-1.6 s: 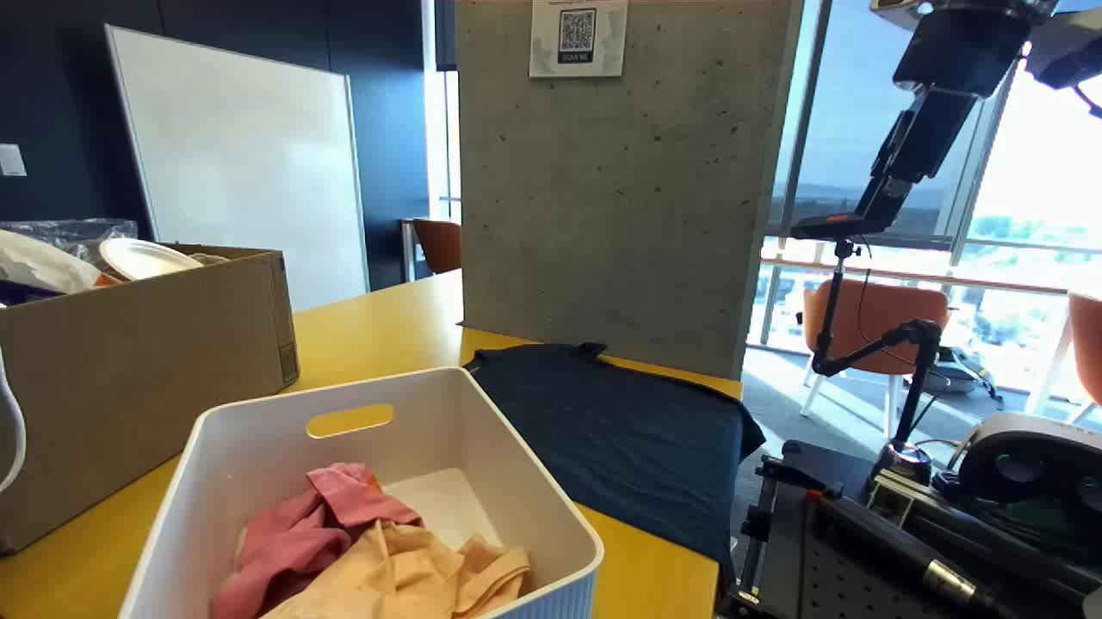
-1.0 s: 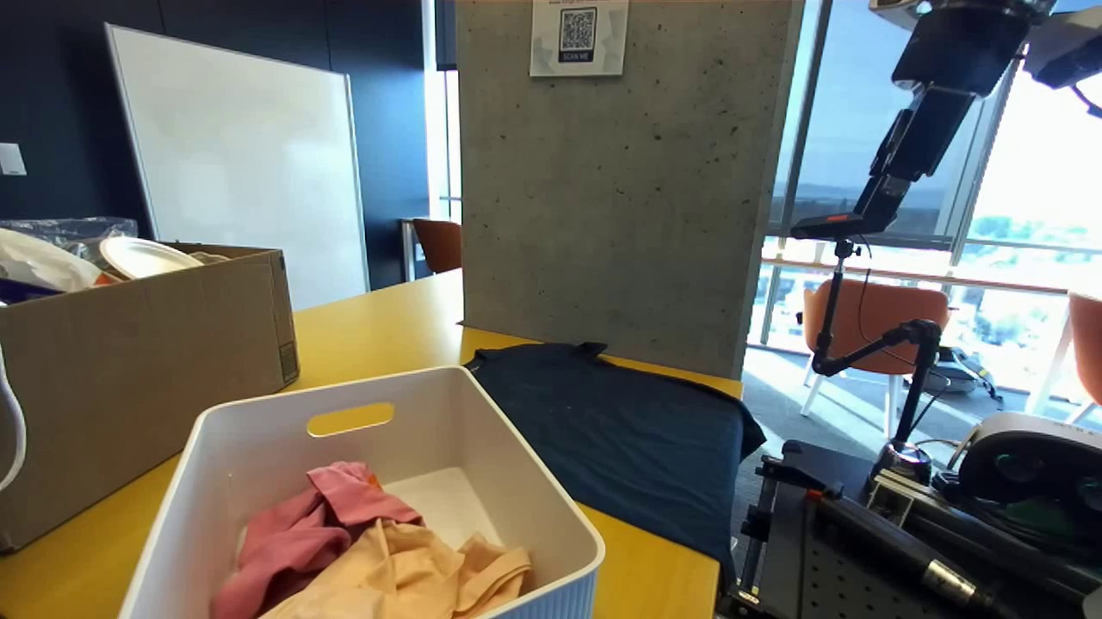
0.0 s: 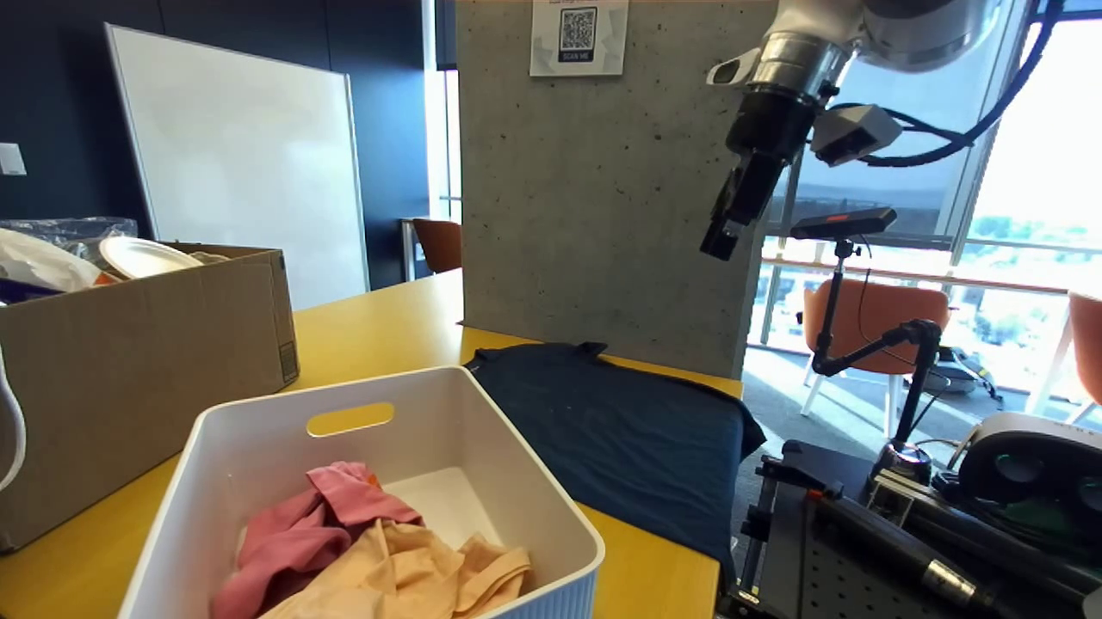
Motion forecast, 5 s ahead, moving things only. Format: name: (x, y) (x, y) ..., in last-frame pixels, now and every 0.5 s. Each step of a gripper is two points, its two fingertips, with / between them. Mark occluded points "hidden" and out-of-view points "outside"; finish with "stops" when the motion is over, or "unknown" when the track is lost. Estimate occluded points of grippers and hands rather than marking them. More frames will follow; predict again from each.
gripper: (708, 253)/(719, 256) (701, 299)/(709, 307) (690, 341)/(694, 358) (658, 381)/(657, 403) (616, 428)/(613, 456) (595, 441)/(586, 470) (555, 436)/(540, 466) (539, 454)/(524, 487) (534, 465)/(523, 489) (525, 477)/(523, 482) (540, 462)/(539, 463)

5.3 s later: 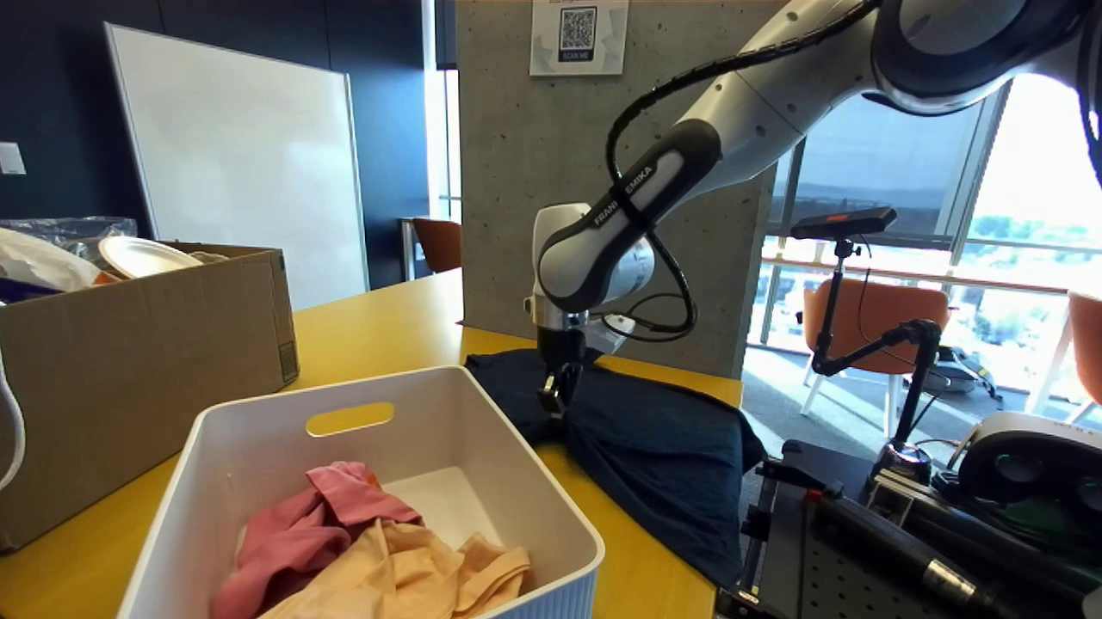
dark navy T-shirt: (627, 445) (630, 429) (635, 428) (643, 415) (642, 416) (641, 418) (620, 425) (613, 428) (611, 430) (604, 440) (599, 446)
gripper: (561, 429)/(560, 430) (578, 364)/(578, 364) (627, 371)/(626, 371) (673, 366)/(672, 366) (664, 393)/(663, 394) (646, 408)/(645, 409) (598, 408)/(597, 409) (557, 397)/(556, 397) (539, 415)/(538, 415) (523, 433)/(522, 433) (497, 426)/(496, 426)

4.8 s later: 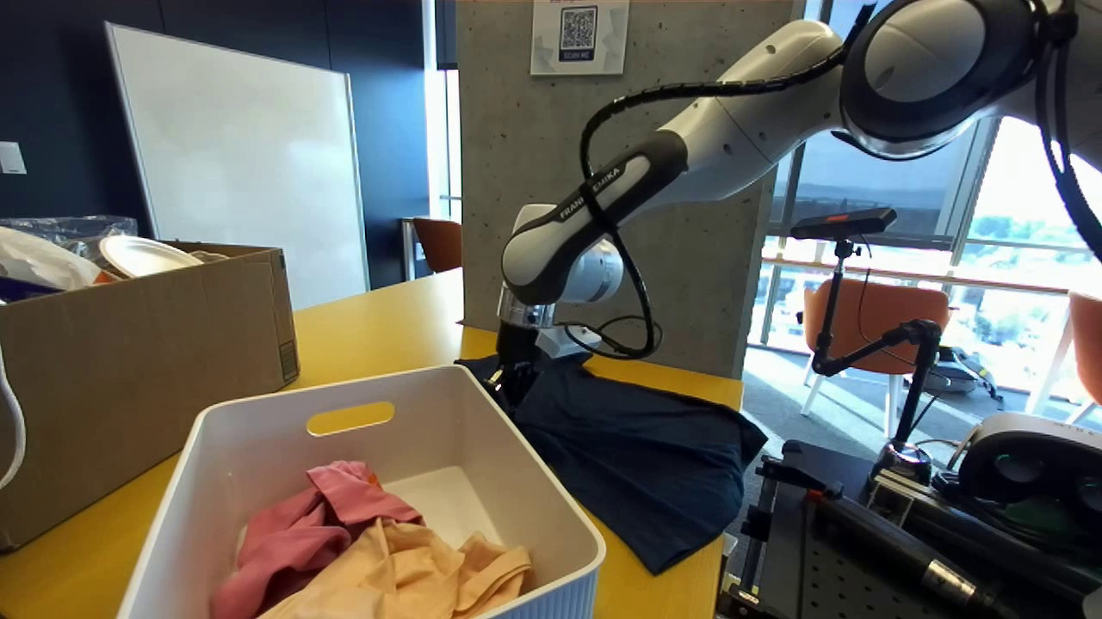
gripper: (505, 429)/(504, 429) (494, 423)/(484, 427) (511, 370)/(485, 378) (518, 355)/(488, 364) (520, 353)/(489, 361) (535, 352)/(506, 361) (575, 351)/(548, 361) (601, 367)/(574, 377) (605, 381)/(577, 393) (595, 382)/(580, 388) (585, 384)/(584, 384)

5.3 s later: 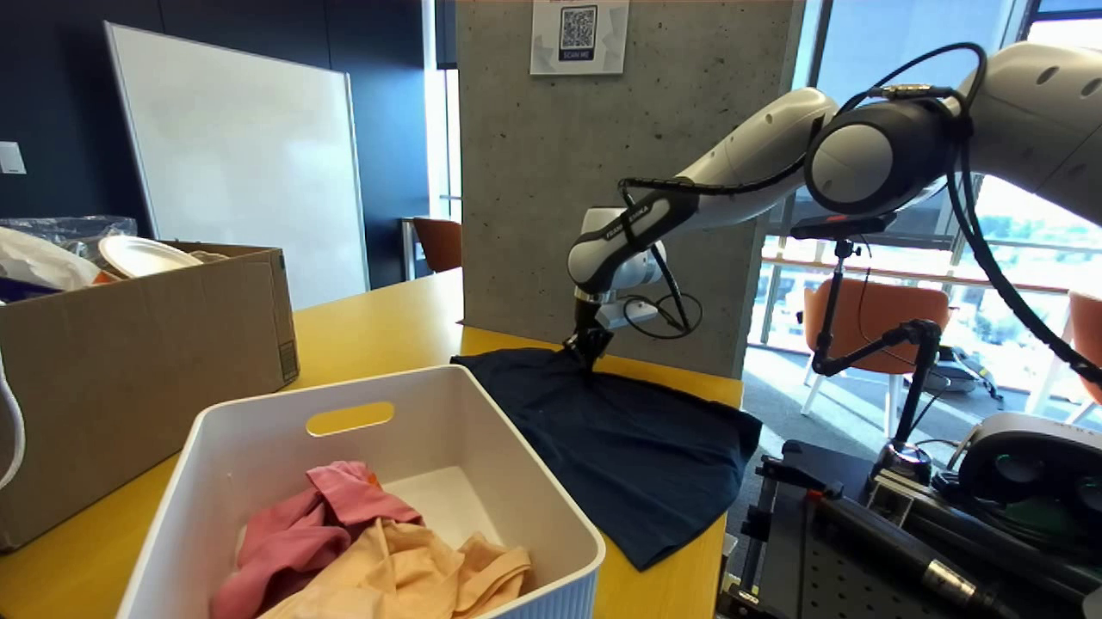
dark navy T-shirt: (603, 442) (595, 420) (564, 406) (543, 397) (530, 397) (523, 405) (524, 412) (528, 417) stops
gripper: (586, 377)/(585, 378) (571, 329)/(569, 330) (514, 298)/(512, 299) (502, 288)/(500, 289) (490, 291)/(488, 291) (469, 314)/(467, 315) (501, 368)/(500, 369) (505, 418)/(503, 419) (509, 402)/(496, 408) (544, 355)/(520, 364) (566, 341)/(542, 350)

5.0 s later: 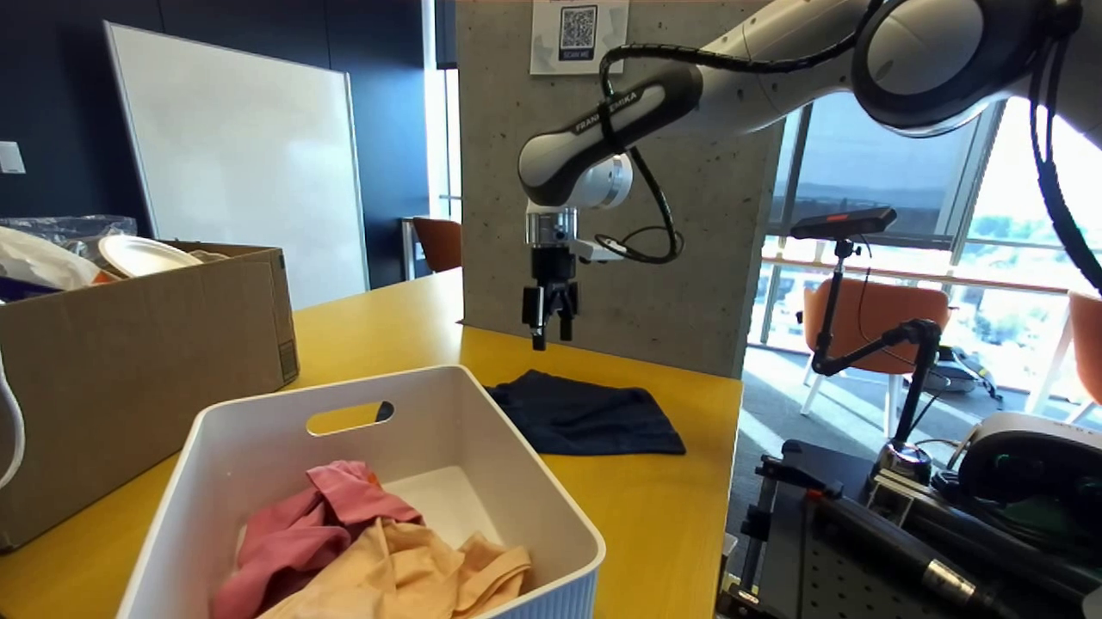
dark navy T-shirt: (532, 421) (532, 421) (532, 421) (538, 422) (555, 423) (572, 425) (590, 426) (590, 420) (575, 406) (559, 411) (555, 427)
gripper: (566, 341)/(542, 350) (587, 361)/(563, 371) (646, 390)/(623, 408) (657, 421)/(636, 444) (663, 433)/(650, 448) (696, 458)/(694, 462) (749, 447)/(747, 450) (728, 363)/(725, 366) (661, 291)/(657, 293) (577, 289)/(573, 291) (534, 373)/(529, 376)

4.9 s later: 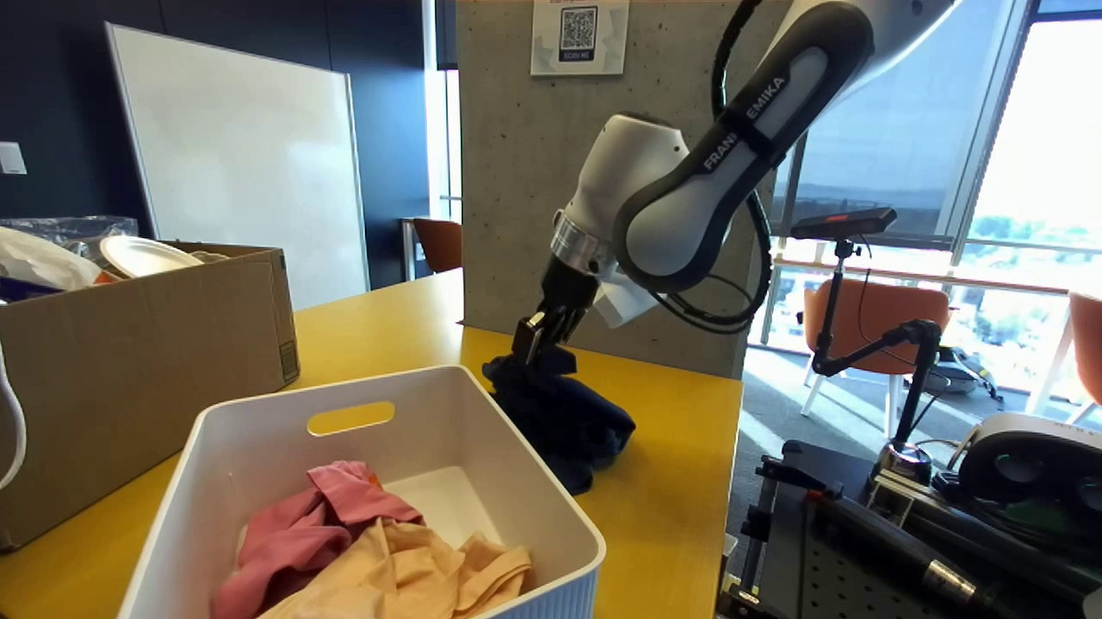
dark navy T-shirt: (554, 425) (558, 440) (558, 442) (558, 442) (558, 442) (558, 442) (559, 444) (564, 447) (587, 452) (640, 438) (701, 381)
gripper: (534, 363)/(529, 365) (561, 422)/(558, 425) (588, 433)/(576, 443) (633, 378)/(609, 389) (649, 370)/(626, 379) (618, 420)/(595, 435) (622, 457)/(601, 476) (616, 468)/(606, 479) (647, 466)/(644, 469) (698, 410)/(695, 413) (745, 337)/(743, 337)

